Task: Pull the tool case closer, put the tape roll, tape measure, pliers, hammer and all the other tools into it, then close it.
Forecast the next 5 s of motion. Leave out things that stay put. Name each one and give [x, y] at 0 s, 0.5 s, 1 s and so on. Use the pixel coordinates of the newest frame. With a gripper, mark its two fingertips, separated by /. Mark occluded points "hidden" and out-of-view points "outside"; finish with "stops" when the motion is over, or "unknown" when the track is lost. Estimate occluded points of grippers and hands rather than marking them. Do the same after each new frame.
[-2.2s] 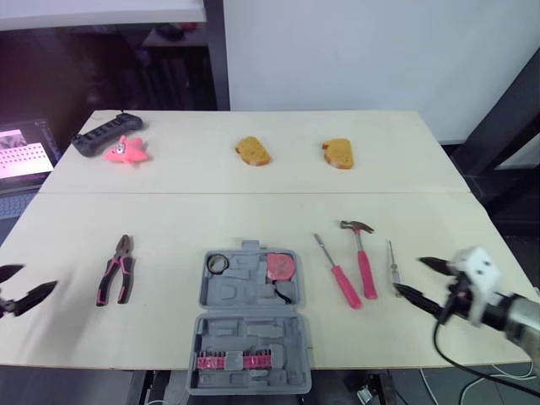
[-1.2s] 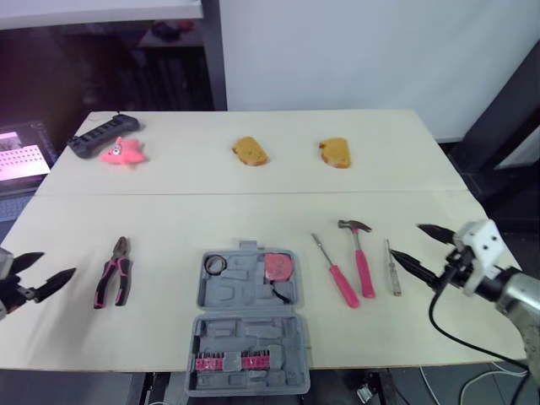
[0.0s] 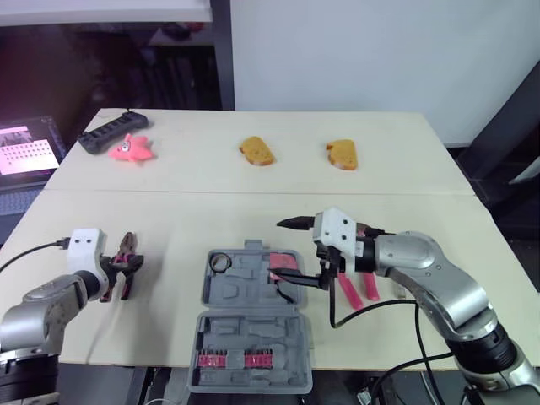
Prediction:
pink and black pliers: [118, 271] [118, 271] [118, 271] [153, 253] [205, 255] [222, 256] [226, 256] [228, 257] [235, 267] [238, 284] [239, 288]
left gripper: [110, 263]/[141, 262] [113, 264]/[137, 262] [116, 264]/[133, 263] [158, 246]/[168, 254] [209, 248]/[214, 264] [224, 250]/[228, 265] [227, 249]/[232, 264] [212, 242]/[215, 269] [176, 250]/[177, 291] [177, 262]/[178, 304] [179, 262]/[181, 304]
right gripper: [276, 224]/[267, 269] [275, 222]/[265, 266] [275, 219]/[262, 262] [280, 212]/[269, 253] [253, 234]/[253, 270] [244, 247]/[245, 266] [243, 251]/[243, 259] [247, 253]/[247, 261] [256, 263]/[256, 271] [257, 281]/[257, 289] [257, 284]/[257, 293]

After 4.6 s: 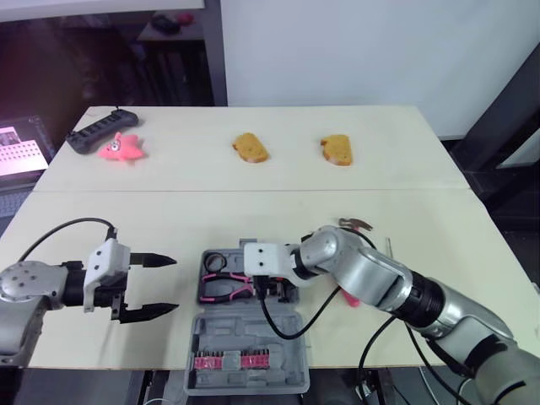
left gripper: [178, 262]/[180, 305] [180, 262]/[181, 304] [181, 260]/[183, 303] [182, 259]/[184, 302] [182, 258]/[184, 301] [182, 257]/[185, 299] [181, 256]/[186, 298] [183, 256]/[186, 297] [178, 271]/[184, 307] [192, 315]/[194, 318] [209, 304]/[210, 306]
right gripper: [256, 284]/[256, 293] [257, 284]/[257, 293] [256, 284]/[256, 294] [251, 276]/[253, 293] [248, 275]/[250, 292] [248, 281]/[249, 291] [247, 287]/[247, 291] [249, 289]/[249, 293] [296, 279]/[295, 283] [310, 313]/[310, 316] [294, 305]/[294, 308]

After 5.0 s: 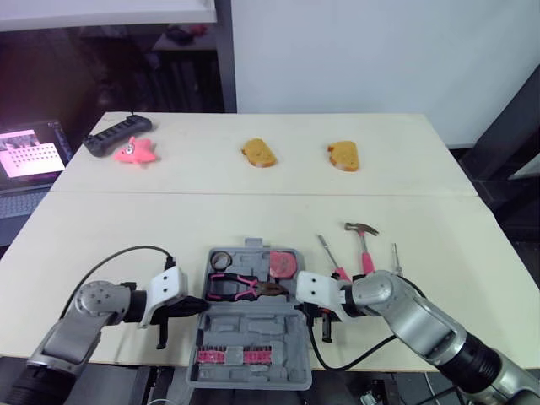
pink and black pliers: [246, 288] [245, 287] [244, 286] [243, 282] [245, 268] [247, 254] [250, 260] stops
grey tool case: [252, 317] [251, 316] [250, 315] [250, 311] [251, 294] [252, 278] [256, 283] stops
black tape roll: [221, 261] [220, 260] [219, 260] [218, 257] [222, 244] [225, 231] [227, 236] stops
pink tape measure: [283, 265] [281, 264] [280, 263] [280, 259] [281, 247] [282, 235] [284, 240] stops
left gripper: [209, 304]/[210, 306] [208, 303]/[209, 306] [207, 303]/[208, 305] [206, 299]/[207, 301] [210, 283]/[211, 285] [213, 267]/[214, 269] [215, 272]/[216, 275] [216, 273]/[218, 275] [184, 277]/[186, 284] [167, 277]/[174, 301] [149, 274]/[160, 309]
right gripper: [294, 305]/[294, 308] [293, 304]/[293, 306] [292, 302]/[292, 305] [291, 298]/[291, 301] [291, 283]/[291, 286] [291, 268]/[291, 272] [295, 274]/[295, 277] [296, 275]/[296, 278] [325, 269]/[316, 290] [328, 265]/[319, 298] [344, 263]/[334, 300]

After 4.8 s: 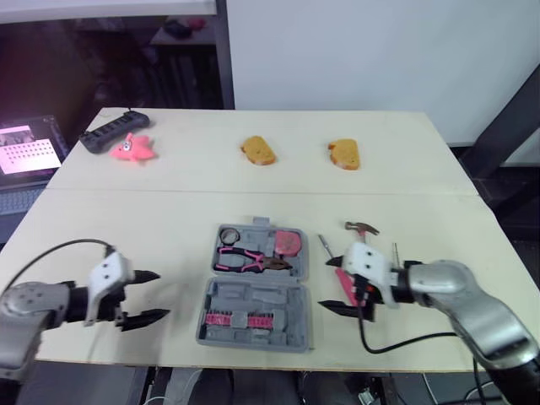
clear tester screwdriver: [395, 270] [395, 270] [395, 270] [398, 273] [401, 277] [404, 281] [365, 304] [335, 318] [328, 319] stops
left gripper: [161, 276]/[170, 311] [130, 272]/[143, 304] [100, 268]/[116, 298] [120, 268]/[134, 301] [153, 269]/[163, 308] [186, 271]/[192, 314] stops
right gripper: [325, 263]/[317, 302] [373, 262]/[359, 296] [421, 261]/[400, 291] [425, 267]/[407, 289] [416, 275]/[404, 288] [408, 284]/[402, 287] [368, 305]/[363, 307] [337, 318]/[332, 320] [342, 313]/[319, 319] [339, 292]/[337, 336] [337, 299]/[329, 324]

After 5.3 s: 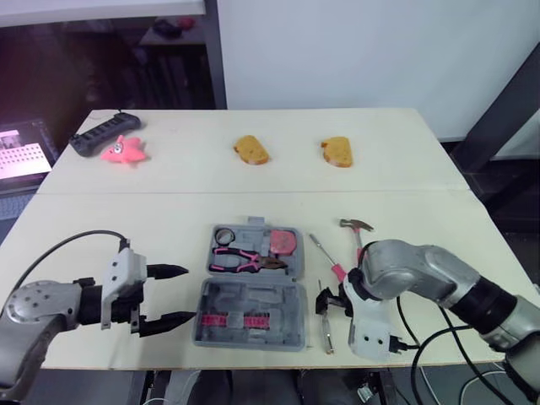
clear tester screwdriver: [327, 320] [323, 318] [322, 313] [321, 309] [338, 294] [334, 318] [331, 319] [330, 318] [330, 318] [330, 318] [331, 307]
right gripper: [337, 308]/[318, 312] [327, 308]/[317, 311] [325, 304]/[318, 306] [323, 300]/[318, 301] [335, 290]/[335, 299] [337, 319]/[331, 323] [337, 317]/[328, 321] [349, 313]/[323, 322] [352, 311]/[319, 323] [346, 312]/[320, 323] [334, 305]/[329, 309]

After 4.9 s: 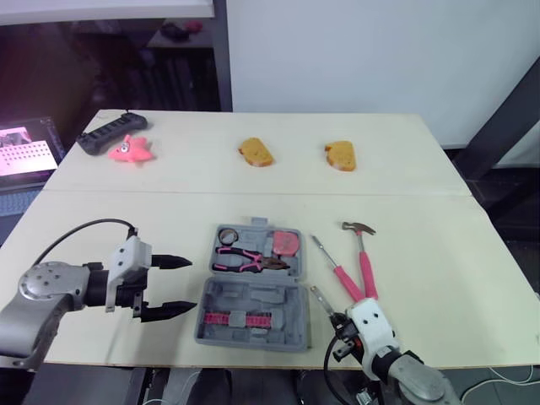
clear tester screwdriver: [332, 316] [328, 272] [269, 282] [241, 286] stops
left gripper: [193, 263]/[197, 305] [188, 259]/[194, 299] [183, 264]/[187, 304] [182, 269]/[183, 310] [183, 269]/[184, 311] [184, 269]/[186, 311] [185, 269]/[187, 311] [184, 270]/[186, 313] [183, 272]/[185, 314] [183, 273]/[185, 315] [173, 271]/[177, 312]
right gripper: [334, 313]/[329, 317] [333, 271]/[328, 277] [270, 279]/[268, 285] [240, 283]/[239, 289] [235, 285]/[234, 290] [232, 285]/[231, 290] [230, 277]/[228, 290] [232, 279]/[231, 286] [236, 284]/[235, 287] [231, 287]/[230, 290] [245, 269]/[243, 274]

